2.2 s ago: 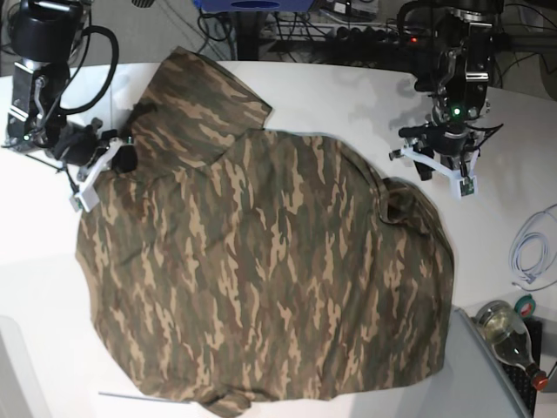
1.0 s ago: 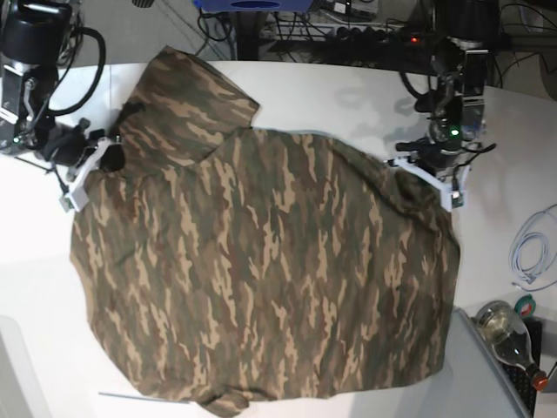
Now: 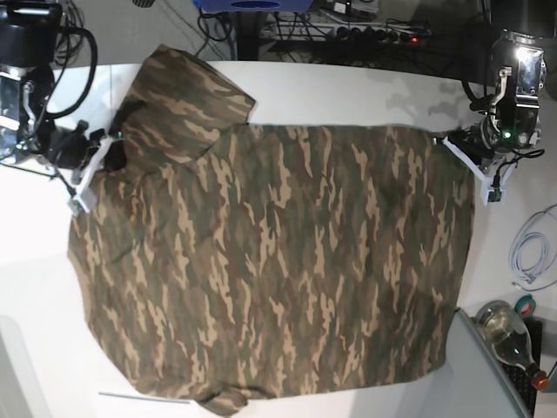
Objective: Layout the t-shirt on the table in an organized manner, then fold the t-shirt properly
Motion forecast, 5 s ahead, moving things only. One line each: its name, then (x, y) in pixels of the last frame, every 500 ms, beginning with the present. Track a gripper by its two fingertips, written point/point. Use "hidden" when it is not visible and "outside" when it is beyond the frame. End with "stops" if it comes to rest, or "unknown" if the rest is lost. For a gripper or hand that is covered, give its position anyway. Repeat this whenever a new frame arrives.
camouflage t-shirt: (258, 246) (257, 242) (257, 239) (258, 239) (258, 239) (258, 239) (258, 237) (261, 227) (262, 208) (263, 229) (262, 247)
robot's left gripper: (470, 156)/(469, 156) (510, 148)/(470, 150) (517, 118)/(489, 117) (482, 89)/(451, 89) (473, 120)/(444, 125) (453, 124)/(449, 125) (454, 122)/(453, 122) (456, 120)/(455, 120) (464, 98)/(462, 98) (474, 137)/(473, 137) (475, 179)/(474, 179)
robot's right gripper: (123, 166)/(122, 166) (118, 159)/(117, 159) (118, 163)/(86, 163) (92, 131)/(62, 124) (93, 127)/(64, 120) (86, 123)/(61, 112) (141, 114)/(114, 109) (131, 98)/(130, 98) (123, 77)/(122, 77) (127, 133)/(125, 133) (107, 197)/(106, 197)

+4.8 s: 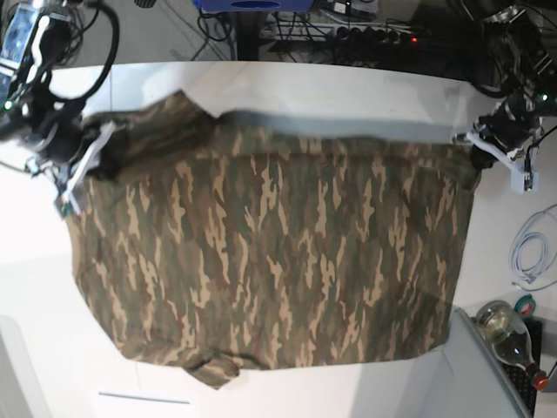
camouflage t-shirt: (263, 242) (262, 255) (259, 259) (260, 260) (261, 260) stops
robot's left gripper: (477, 165)/(476, 166) (467, 188)/(466, 188) (455, 205)/(454, 205) (457, 206)/(456, 206) (455, 222)/(454, 223) (460, 219)/(459, 220) (468, 232)/(467, 233) (527, 207)/(494, 239) (517, 138)/(514, 139) (516, 139)/(516, 139) (516, 134)/(515, 134)
robot's right gripper: (111, 180)/(109, 180) (108, 218)/(107, 218) (111, 228)/(110, 228) (138, 240)/(137, 240) (138, 239)/(137, 239) (138, 236)/(137, 236) (138, 239)/(129, 240) (119, 205)/(88, 209) (183, 151)/(158, 147) (203, 151)/(185, 150) (192, 163)/(191, 162)

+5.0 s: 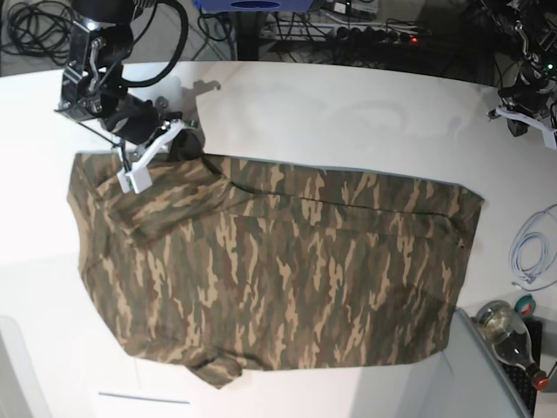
robot's left gripper: (516, 134)/(515, 134) (516, 134)/(515, 134) (513, 128)/(513, 128) (516, 133)/(504, 139) (505, 192)/(477, 199) (483, 201)/(468, 204) (491, 211)/(469, 218) (478, 211)/(475, 212) (503, 191)/(503, 191) (511, 160)/(506, 164) (500, 150)/(485, 172)
robot's right gripper: (192, 163)/(191, 162) (190, 195)/(189, 195) (159, 313)/(154, 312) (154, 263)/(119, 266) (155, 205)/(118, 212) (153, 206)/(116, 213) (153, 206)/(116, 213) (153, 206)/(116, 213) (154, 206)/(116, 213) (149, 198)/(112, 204) (125, 153)/(103, 140)

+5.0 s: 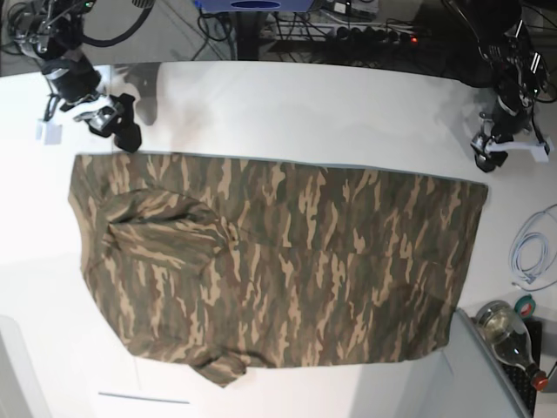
camouflage t-shirt: (269, 260) (269, 260) (270, 258) (269, 259) (268, 260) (270, 246) (270, 246) (270, 246) (270, 246) (270, 245) (273, 229)
robot's left gripper: (500, 148)/(485, 170) (486, 187)/(471, 208) (472, 194)/(472, 196) (465, 195)/(464, 196) (466, 191)/(465, 192) (470, 173)/(468, 174) (470, 173)/(469, 174) (471, 173)/(470, 174) (471, 173)/(470, 174) (473, 173)/(472, 174) (473, 168)/(472, 169)
robot's right gripper: (124, 155)/(102, 141) (123, 153)/(102, 139) (111, 174)/(100, 155) (97, 192)/(90, 178) (88, 180)/(88, 180) (86, 158)/(79, 139) (88, 182)/(80, 161) (71, 162)/(63, 144) (63, 178)/(56, 155) (81, 179)/(74, 157) (88, 164)/(85, 157)

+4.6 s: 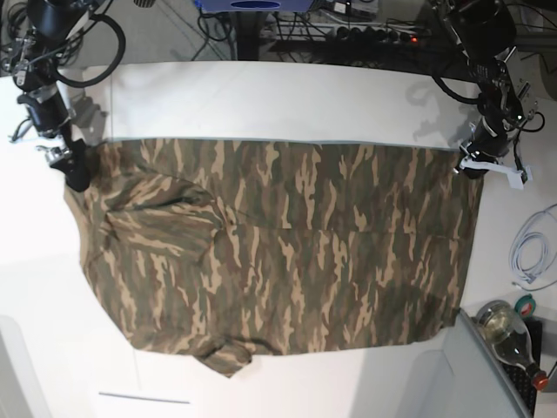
camouflage t-shirt: (271, 245) (274, 223) (277, 201) (276, 193) (275, 191) stops
robot's left gripper: (473, 173)/(472, 174) (473, 167)/(472, 168) (484, 127)/(483, 128) (483, 125)/(482, 126) (495, 120)/(476, 132) (544, 141)/(522, 156) (537, 150)/(537, 150) (537, 153)/(536, 153) (537, 148)/(537, 148) stops
robot's right gripper: (82, 178)/(75, 157) (86, 161)/(86, 160) (82, 111)/(81, 111) (81, 102)/(80, 101) (67, 118)/(55, 104) (60, 207)/(45, 195) (100, 241)/(82, 231) (90, 247)/(63, 235) (93, 235)/(68, 228) (83, 229)/(83, 228) (71, 220)/(70, 220)

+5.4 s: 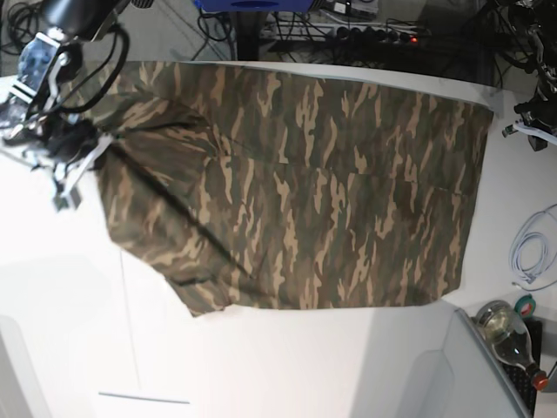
camouflage t-shirt: (280, 184) (280, 184) (280, 184) (280, 185) (280, 185) (280, 185) (280, 185) (280, 185) (279, 183) (277, 179) (274, 174)
robot's left gripper: (537, 146)/(537, 146) (538, 144)/(538, 144) (539, 139)/(539, 139) (531, 144)/(531, 144) (515, 208)/(515, 208) (509, 236)/(486, 245) (487, 224)/(457, 234) (467, 229)/(463, 230) (457, 231)/(455, 231) (462, 203)/(461, 203) (449, 200)/(448, 200)
robot's right gripper: (98, 170)/(98, 170) (112, 208)/(78, 209) (127, 242)/(101, 236) (112, 237)/(111, 236) (121, 252)/(120, 252) (124, 255)/(122, 256) (124, 254)/(123, 254) (123, 249)/(121, 250) (122, 245)/(121, 246) (123, 242)/(122, 242) (127, 236)/(126, 236)

